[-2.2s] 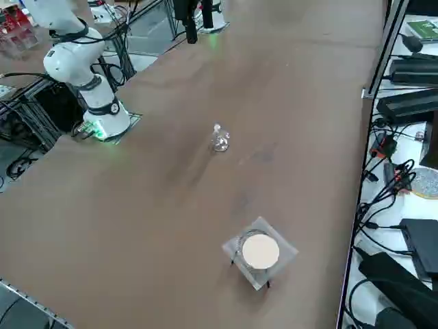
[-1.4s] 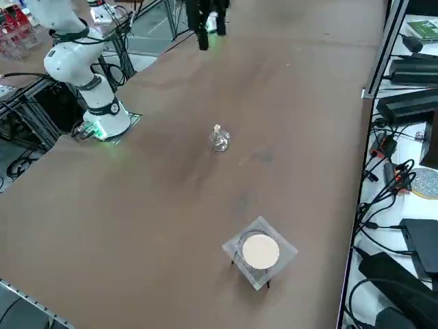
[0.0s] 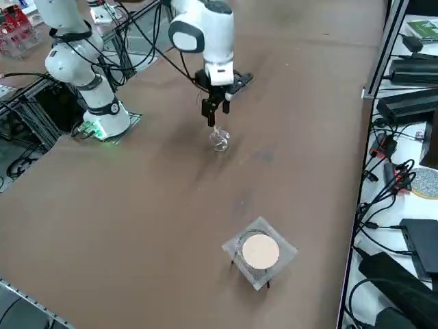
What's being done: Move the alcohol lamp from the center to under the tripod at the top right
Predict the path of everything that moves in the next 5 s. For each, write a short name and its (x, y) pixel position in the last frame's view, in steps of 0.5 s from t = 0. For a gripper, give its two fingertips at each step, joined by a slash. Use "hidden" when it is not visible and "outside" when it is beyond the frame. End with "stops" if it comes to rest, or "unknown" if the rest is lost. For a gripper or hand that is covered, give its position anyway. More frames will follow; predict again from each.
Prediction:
glass alcohol lamp: (220, 139) (220, 139) (220, 139) (220, 139) (220, 145) (222, 166) (223, 187) (226, 206) (231, 215) (237, 223) (238, 225)
gripper: (211, 127)/(226, 114) (211, 135)/(225, 123) (211, 137)/(223, 127) (212, 138)/(221, 130) (215, 136)/(220, 132) (221, 144)/(226, 140) (219, 168)/(227, 164) (219, 203)/(228, 199) (231, 216)/(240, 213) (230, 222)/(240, 218) (226, 216)/(255, 203)

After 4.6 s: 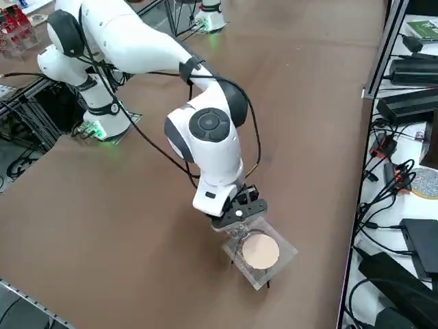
gripper: (228, 222)/(243, 217) (230, 201)/(259, 187) (239, 111)/(265, 93) (230, 66)/(251, 49) (220, 46)/(237, 31) (216, 64)/(234, 49) (219, 119)/(236, 102) (214, 173)/(227, 156) (214, 195)/(217, 192) (212, 213)/(213, 212) (223, 218)/(224, 218)

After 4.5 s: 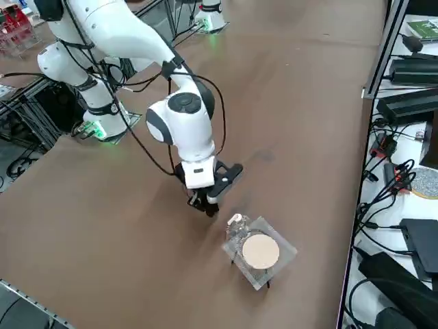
gripper: (212, 213)/(213, 212) (223, 218)/(224, 218) (224, 218)/(225, 218) (226, 219)/(227, 219) (231, 222)/(231, 222) (237, 227)/(238, 227) (245, 237)/(246, 236) (249, 246)/(250, 245) (252, 246)/(254, 245) (248, 209)/(256, 203) (235, 146)/(256, 130)

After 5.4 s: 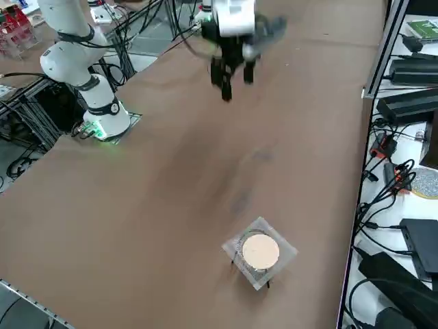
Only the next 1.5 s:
gripper: (227, 99)/(248, 82) (218, 51)/(237, 34) (195, 42)/(211, 28) (183, 39)/(199, 25)

